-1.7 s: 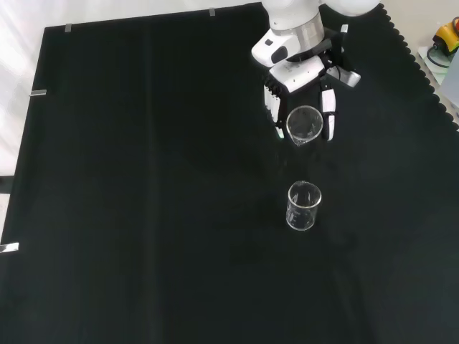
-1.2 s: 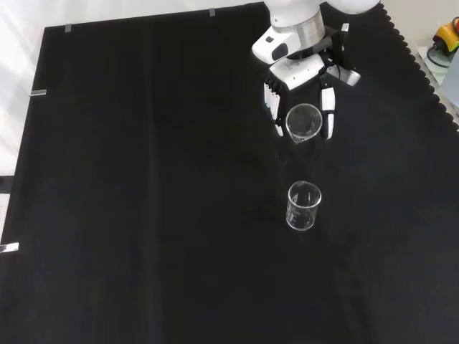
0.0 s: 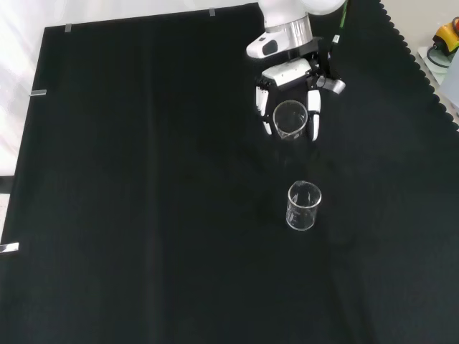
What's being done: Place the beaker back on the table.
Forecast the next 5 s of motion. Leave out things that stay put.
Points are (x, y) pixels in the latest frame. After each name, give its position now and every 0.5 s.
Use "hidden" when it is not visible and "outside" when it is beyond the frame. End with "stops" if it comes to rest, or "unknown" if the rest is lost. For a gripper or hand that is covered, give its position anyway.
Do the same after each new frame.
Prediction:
clear glass beaker: (290, 121) (289, 128) (288, 135) (290, 141) (292, 147) (290, 150) (287, 154) (286, 157) (285, 158) stops
robot's hand: (290, 135) (287, 145) (289, 149) (292, 154) (295, 159) (293, 166) (291, 167) (290, 169) (288, 170) stops

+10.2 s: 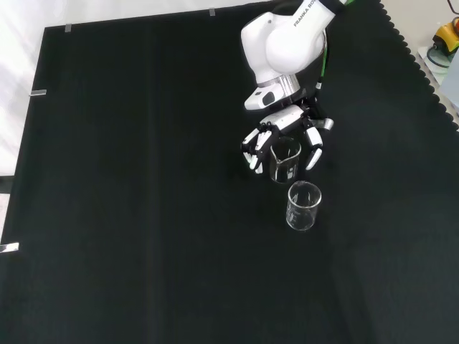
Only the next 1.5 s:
robot's hand: (282, 169) (282, 154) (287, 135) (296, 117)

